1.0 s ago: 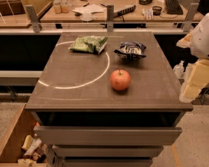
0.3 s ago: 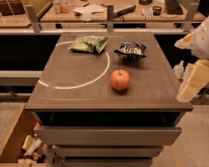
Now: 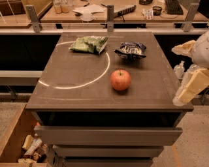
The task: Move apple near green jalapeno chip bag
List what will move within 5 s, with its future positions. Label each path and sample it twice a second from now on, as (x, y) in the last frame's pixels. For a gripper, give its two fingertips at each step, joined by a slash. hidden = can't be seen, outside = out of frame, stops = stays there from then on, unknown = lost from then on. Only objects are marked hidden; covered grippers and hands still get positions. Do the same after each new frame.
red apple: (120, 80) (120, 80) (120, 80) (120, 80) (120, 80) (120, 80) (120, 80) (120, 79) (119, 76) (117, 57) (113, 49)
robot gripper: (176, 103)/(172, 50) (156, 103)/(160, 53) (144, 100)/(153, 53) (137, 101)/(152, 56) (126, 96)/(147, 57) (120, 94)/(141, 59) (117, 92)/(134, 64) (116, 89)/(126, 70) (113, 85)/(122, 69) (111, 66)/(121, 51) (107, 58)/(117, 44)

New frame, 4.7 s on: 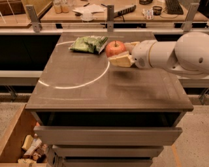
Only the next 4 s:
red apple: (116, 51) (111, 49) (106, 46) (103, 43) (104, 45) (105, 49) stops
robot gripper: (110, 60)/(121, 45) (106, 57)/(116, 43) (101, 54)/(111, 42) (98, 51)/(107, 39) (99, 52)/(108, 41) (100, 57)/(111, 43) (98, 62)/(117, 41) (102, 59)/(125, 32) (114, 55)/(144, 25)

